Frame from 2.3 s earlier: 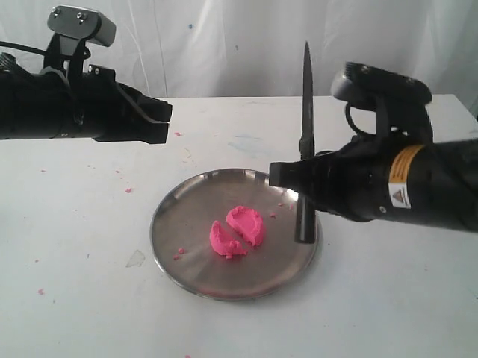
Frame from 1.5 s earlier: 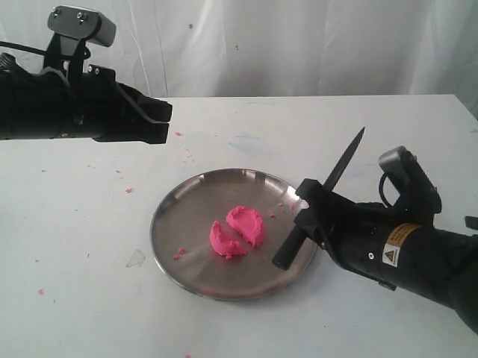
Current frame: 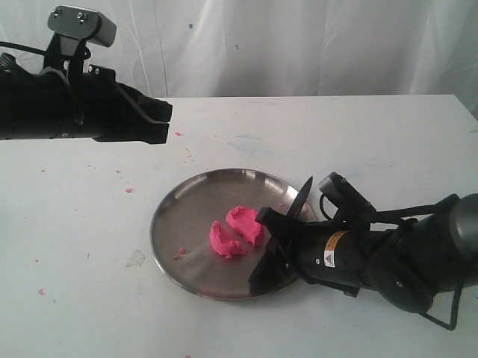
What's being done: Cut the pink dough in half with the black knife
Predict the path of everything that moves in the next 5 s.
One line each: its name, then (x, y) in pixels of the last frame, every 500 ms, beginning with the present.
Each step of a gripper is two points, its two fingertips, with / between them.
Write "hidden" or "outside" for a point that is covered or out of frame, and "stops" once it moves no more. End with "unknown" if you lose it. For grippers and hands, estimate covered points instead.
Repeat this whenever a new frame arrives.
left gripper: (171, 112)/(167, 134) (171, 112)/(167, 134) (171, 112)/(167, 134) (171, 112)/(167, 134) (171, 112)/(167, 134) (171, 112)/(167, 134) (171, 112)/(167, 134) (171, 112)/(167, 134) (171, 112)/(167, 134) (166, 125)/(163, 152) (107, 180)/(107, 205)
right gripper: (260, 216)/(269, 243) (285, 203)/(294, 226) (311, 190)/(319, 209) (260, 240)/(261, 248) (254, 236)/(255, 245) (266, 219)/(266, 228) (330, 223)/(328, 233) (425, 245)/(421, 255) (454, 244)/(449, 255) (459, 241)/(454, 252) (459, 241)/(454, 252)

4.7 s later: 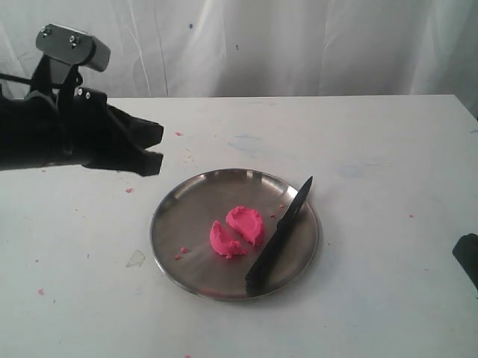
left gripper: (162, 133)/(160, 164) (70, 211)/(72, 232) (3, 268)/(7, 282) outside outside outside outside outside outside outside outside

